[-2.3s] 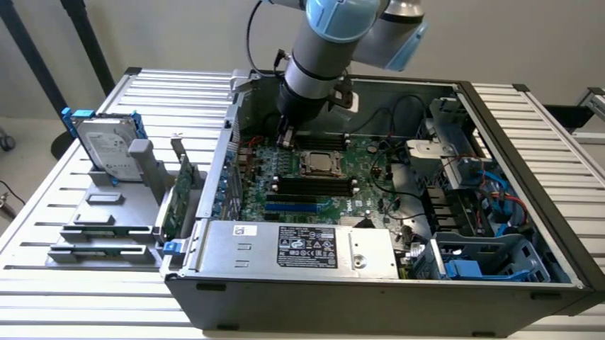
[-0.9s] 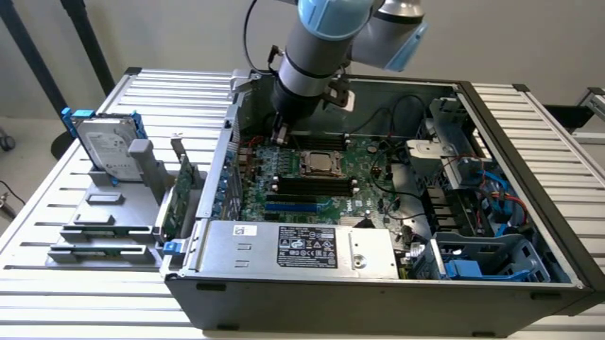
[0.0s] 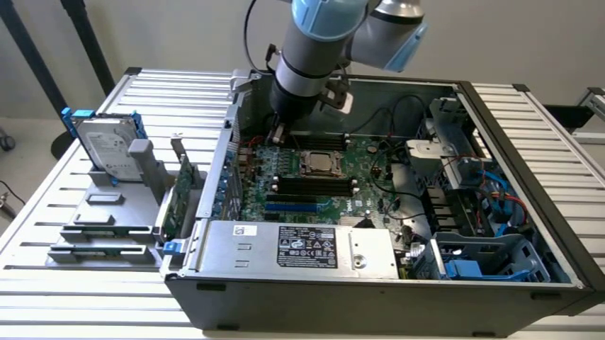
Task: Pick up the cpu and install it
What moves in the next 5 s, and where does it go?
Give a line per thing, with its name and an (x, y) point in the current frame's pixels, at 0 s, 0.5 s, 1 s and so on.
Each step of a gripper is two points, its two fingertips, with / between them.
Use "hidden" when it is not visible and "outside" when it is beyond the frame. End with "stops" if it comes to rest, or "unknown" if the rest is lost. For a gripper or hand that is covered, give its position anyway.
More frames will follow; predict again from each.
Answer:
gripper: (277, 141)/(277, 140) (278, 140)/(279, 140) (280, 139)/(280, 139) (281, 138)/(281, 137) (282, 136)/(282, 136) (278, 135)/(279, 134) (276, 133)/(276, 133) (277, 131)/(277, 131) (278, 129)/(279, 129) (280, 126)/(280, 125) (281, 124)/(281, 124)

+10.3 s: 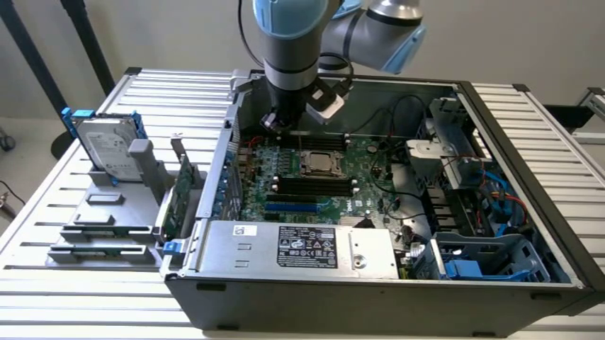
thin metal CPU socket lever: (301, 136) (307, 136) (311, 136) (313, 136) (314, 137) (315, 138) (316, 138) (317, 139) stops
gripper: (293, 127)/(293, 127) (299, 127)/(299, 126) (305, 126)/(305, 126) (306, 129)/(306, 129) (305, 133)/(305, 132) (305, 136)/(305, 136) (304, 140)/(305, 140) stops

